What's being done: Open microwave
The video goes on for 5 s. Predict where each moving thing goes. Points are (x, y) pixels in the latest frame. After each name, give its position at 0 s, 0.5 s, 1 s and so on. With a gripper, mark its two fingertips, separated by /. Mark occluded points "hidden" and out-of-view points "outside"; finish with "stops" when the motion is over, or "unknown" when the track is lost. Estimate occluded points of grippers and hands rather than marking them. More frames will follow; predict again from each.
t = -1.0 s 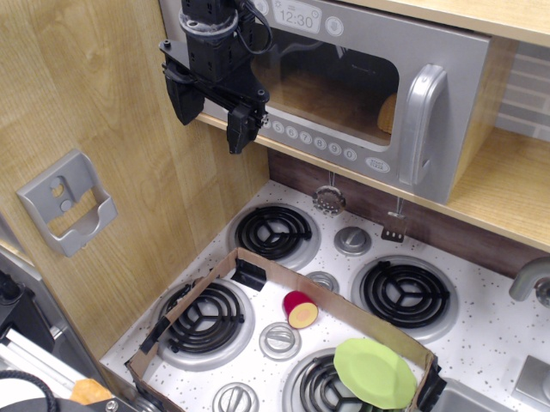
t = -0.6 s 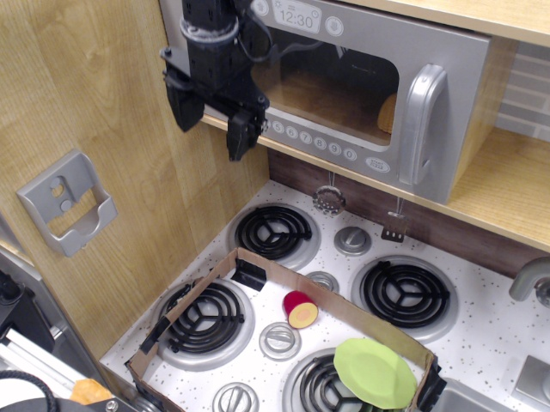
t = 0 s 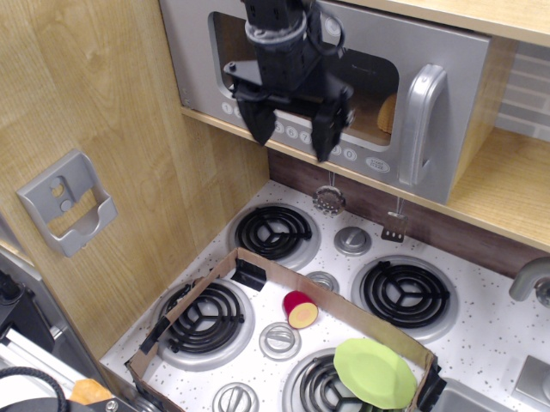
gray microwave door: (321, 88) (321, 88) (321, 88) (321, 88) (321, 88) (321, 88) (321, 88) (314, 97) (309, 101) (293, 114) (285, 120)
black robot gripper: (262, 144)/(322, 161) (297, 141)/(361, 161) (339, 139)/(407, 161) (350, 125)/(418, 146) (361, 110)/(427, 131) (380, 117)/(427, 132) (393, 124)/(426, 133) (370, 141)/(408, 152) (329, 148)/(398, 167) (311, 179)/(392, 199) (316, 211)/(406, 232)

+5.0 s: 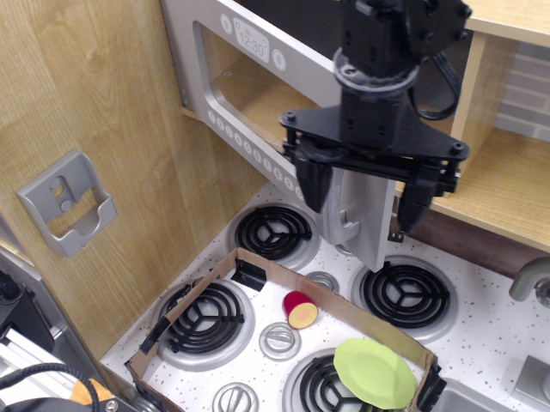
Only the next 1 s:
black robot gripper: (316, 211)/(406, 232) (429, 220)/(521, 248) (489, 197)/(548, 223)

